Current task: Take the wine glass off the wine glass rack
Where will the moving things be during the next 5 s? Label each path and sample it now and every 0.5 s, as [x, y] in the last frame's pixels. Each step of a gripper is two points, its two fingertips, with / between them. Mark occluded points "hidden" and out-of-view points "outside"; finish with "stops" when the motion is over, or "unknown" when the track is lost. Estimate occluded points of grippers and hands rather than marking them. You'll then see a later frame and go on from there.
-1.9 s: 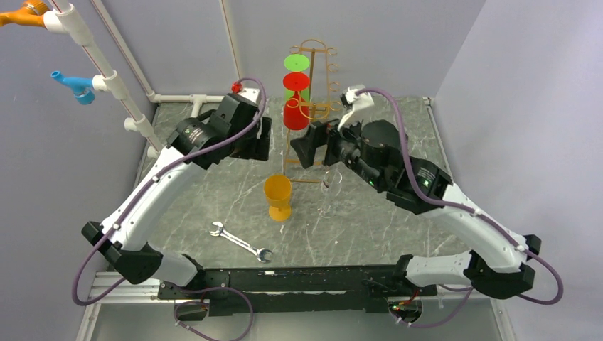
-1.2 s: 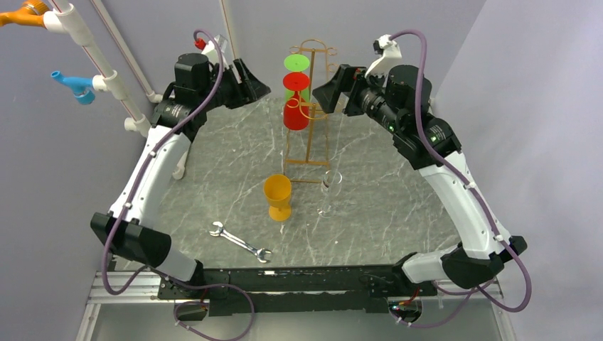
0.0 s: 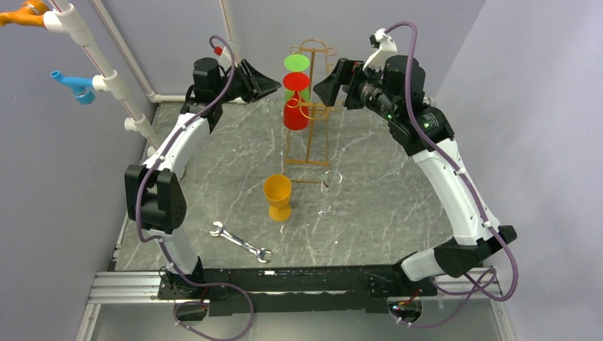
robot's left gripper: [276, 88]/[280, 84] [281, 84]/[285, 79] [284, 80]/[289, 76] [281, 80]/[289, 74] [278, 81]/[288, 74] stops

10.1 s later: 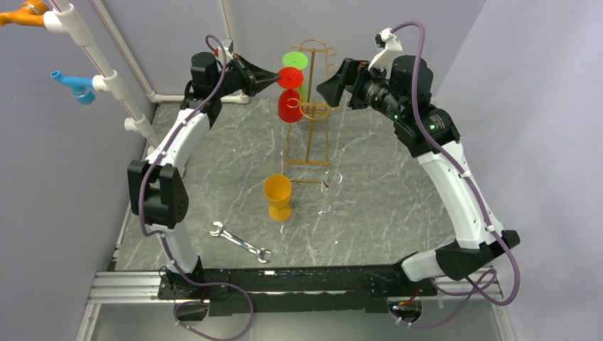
red wine glass: [289, 97] [286, 95] [281, 92] [272, 88] [265, 85] [258, 82] [260, 83] [262, 84] [262, 84] [267, 80] [280, 78]
robot's left gripper: [279, 76]/[279, 76] [277, 75]/[277, 75] [270, 73]/[270, 73] [261, 70]/[261, 70] [254, 73]/[254, 73] [248, 77]/[248, 77] [250, 82]/[250, 82] [249, 83]/[249, 83] [251, 84]/[251, 84] [244, 80]/[256, 94] [228, 72]/[233, 85]
robot's right gripper: [319, 87]/[346, 86] [319, 87]/[346, 86] [319, 87]/[346, 87] [317, 86]/[344, 85] [314, 85]/[338, 85] [303, 87]/[321, 85] [288, 87]/[297, 83] [270, 95]/[273, 92] [270, 91]/[270, 91] [276, 90]/[276, 90] [301, 86]/[301, 86]

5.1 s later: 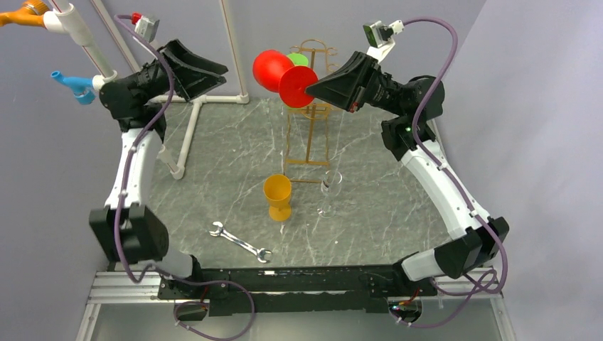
red wine glass: [284, 77] [273, 78] [270, 75] [269, 77] [265, 77] [260, 76] [256, 76] [251, 76] [241, 80] [224, 88] [214, 100]
robot's left gripper: [227, 68]/[225, 77] [230, 75]/[223, 83] [237, 81]/[227, 89] [244, 80]/[236, 88] [233, 83]/[233, 83] [227, 89]/[227, 89] [233, 84]/[233, 85] [233, 86]/[233, 86] [230, 87]/[230, 87] [220, 92]/[220, 92] [211, 99]/[211, 99]
robot's right gripper: [305, 87]/[305, 87] [304, 86]/[303, 86] [305, 82]/[305, 82] [307, 83]/[306, 83] [313, 78]/[312, 78] [315, 83]/[300, 78] [318, 90]/[309, 81] [317, 96]/[321, 83] [321, 104]/[329, 85] [318, 113]/[326, 91] [316, 117]/[325, 96]

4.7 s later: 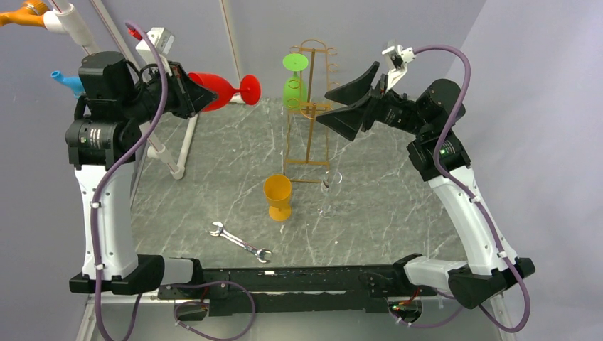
red wine glass: [219, 91] [211, 105] [215, 129] [220, 158] [228, 176] [232, 177] [238, 179] stops
robot's left gripper: [217, 94]/[217, 94] [211, 103]/[211, 103] [221, 122]/[221, 122] [230, 152]/[230, 152] [238, 167]/[238, 167] [241, 170]/[242, 170] [242, 170]/[250, 172] [241, 160]/[253, 162] [229, 119]/[256, 125] [227, 73]/[251, 74] [239, 54]/[254, 50]
robot's right gripper: [317, 115]/[325, 93] [315, 116]/[325, 96] [315, 116]/[326, 97] [314, 118]/[325, 98] [314, 118]/[324, 99] [313, 119]/[325, 100] [313, 119]/[325, 100] [315, 120]/[327, 100] [313, 106]/[329, 92] [316, 77]/[333, 80] [322, 58]/[330, 63]

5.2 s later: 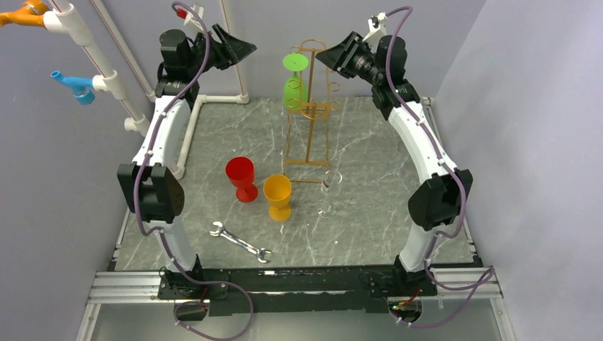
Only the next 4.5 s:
robot's left gripper: [245, 51]/[255, 46] [258, 57]/[262, 52] [273, 59]/[277, 55] [277, 58]/[281, 55] [283, 63]/[287, 60] [285, 63]/[289, 60] [286, 63]/[289, 60] [288, 63]/[291, 60] stops
robot's right gripper: [317, 55]/[324, 59] [311, 58]/[316, 61] [312, 56]/[316, 59] [311, 58]/[315, 60] [311, 59]/[314, 61] [310, 60]/[313, 62] stops

